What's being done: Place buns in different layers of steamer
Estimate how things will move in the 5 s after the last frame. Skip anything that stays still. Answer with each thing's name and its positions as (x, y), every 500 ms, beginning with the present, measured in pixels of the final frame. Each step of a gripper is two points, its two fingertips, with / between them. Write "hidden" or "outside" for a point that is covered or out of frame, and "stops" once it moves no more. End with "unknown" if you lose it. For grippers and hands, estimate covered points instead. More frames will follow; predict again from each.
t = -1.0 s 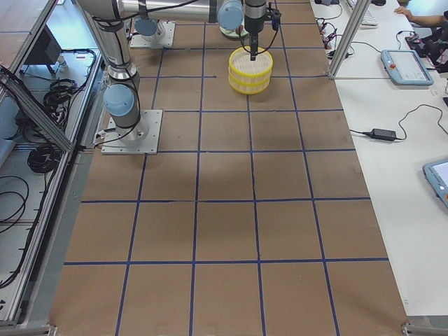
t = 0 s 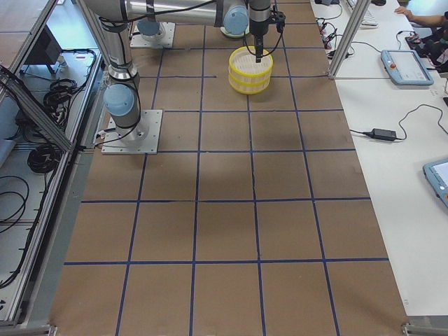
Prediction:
yellow steamer layer: (251, 66) (251, 66) (251, 66) (251, 66) (253, 65) (256, 64) (262, 77) (264, 83) (264, 83) (263, 78) (260, 69)
right gripper: (258, 63)/(258, 60) (261, 71)/(261, 67) (263, 78)/(263, 74) (256, 80)/(256, 76) (259, 78)/(259, 75) (261, 77)/(261, 74) (269, 89)/(269, 87) (271, 96)/(271, 94) (271, 96)/(271, 94) (269, 91)/(269, 88) (263, 82)/(263, 79)
left gripper: outside outside outside outside outside outside (245, 24)/(248, 24) (246, 33)/(249, 33) (247, 45)/(250, 45) outside outside

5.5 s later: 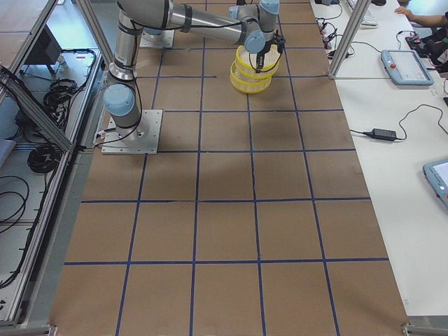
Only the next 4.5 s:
right gripper: (258, 73)/(258, 71) (256, 76)/(256, 74) (254, 77)/(254, 75) (254, 78)/(254, 76) (253, 78)/(253, 75) (255, 77)/(255, 73) (257, 69)/(257, 65) (257, 60)/(257, 57) stops

